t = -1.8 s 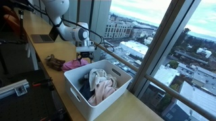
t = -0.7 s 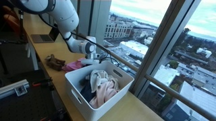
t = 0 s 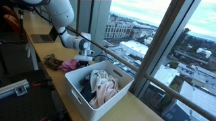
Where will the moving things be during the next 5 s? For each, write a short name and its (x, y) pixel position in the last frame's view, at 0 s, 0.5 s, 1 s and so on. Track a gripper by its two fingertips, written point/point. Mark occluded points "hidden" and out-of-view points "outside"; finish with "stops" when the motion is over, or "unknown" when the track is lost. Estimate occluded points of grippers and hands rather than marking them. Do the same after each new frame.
pink cloth: (70, 66) (77, 61) (87, 52) (99, 35) (101, 19) (95, 24) (88, 31) (92, 48) (98, 57) (107, 58) (105, 60)
purple patterned garment: hidden hidden (97, 52) (111, 33) (119, 13) (113, 20) (105, 31) (107, 50) (114, 59) (123, 59) (120, 61)
gripper: (83, 73)/(83, 73) (83, 62)/(83, 62) (97, 46)/(97, 46) (113, 23)/(113, 23) outside outside (109, 13)/(109, 13) (110, 38)/(110, 38) (115, 50)/(115, 50) (127, 44)/(126, 44) (127, 44)/(127, 44)

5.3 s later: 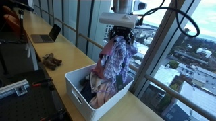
pink cloth: (103, 61) (98, 69) (97, 73) (106, 80) stops
purple patterned garment: (118, 63) (109, 73) (107, 82) (103, 92) stops
brown plush toy: (51, 62) (51, 62) (51, 62) (51, 62) (51, 62) (51, 62) (51, 62) (51, 62) (54, 62) (60, 62) (81, 53)
gripper: (121, 49)/(120, 48) (113, 60)/(113, 60) (116, 64)/(109, 61) (102, 48)/(90, 44) (74, 53)/(62, 50) (60, 55)/(50, 52) (58, 59)/(48, 55) (55, 64)/(45, 61) (52, 65)/(46, 63) (58, 65)/(58, 65) (81, 60)/(81, 60)

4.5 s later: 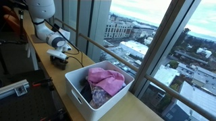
brown plush toy: (59, 63) (80, 54) (99, 48) (106, 60) (111, 71) (110, 74) stops
gripper: (57, 65)/(56, 65) (79, 61)/(79, 61) (99, 48)/(99, 48) (111, 57)/(111, 57) (109, 72)/(108, 71) (116, 64)/(108, 61) (112, 50)/(100, 47) (98, 49)/(88, 46) stops

